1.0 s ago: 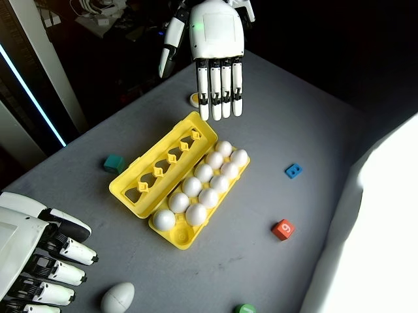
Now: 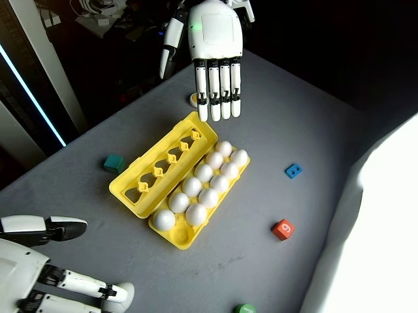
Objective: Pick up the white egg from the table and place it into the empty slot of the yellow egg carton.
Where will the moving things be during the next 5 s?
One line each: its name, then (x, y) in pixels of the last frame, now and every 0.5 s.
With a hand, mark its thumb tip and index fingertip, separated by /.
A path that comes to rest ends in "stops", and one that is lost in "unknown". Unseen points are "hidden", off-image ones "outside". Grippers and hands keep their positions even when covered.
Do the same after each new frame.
white egg: (118, 299) (118, 299) (118, 299) (118, 299) (119, 299) (120, 300) (118, 302) (125, 295) (160, 258) (183, 228) (192, 215)
left robot hand: (86, 226)/(126, 295) (96, 243)/(129, 302) (106, 259)/(131, 308) (117, 269)/(135, 312) (119, 273)/(135, 312) (121, 278)/(135, 312) (117, 283)/(130, 312) (123, 277)/(137, 306) (156, 241)/(179, 271) (177, 211)/(201, 241) (186, 198)/(208, 229)

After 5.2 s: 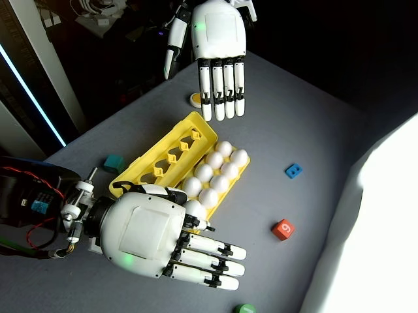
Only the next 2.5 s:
white egg: (192, 215) (189, 215) (185, 217) (183, 230) stops
left robot hand: (185, 197)/(208, 228) (184, 198)/(207, 228) (181, 201)/(204, 229) (183, 199)/(206, 230) (178, 201)/(204, 236) (136, 206)/(167, 252)

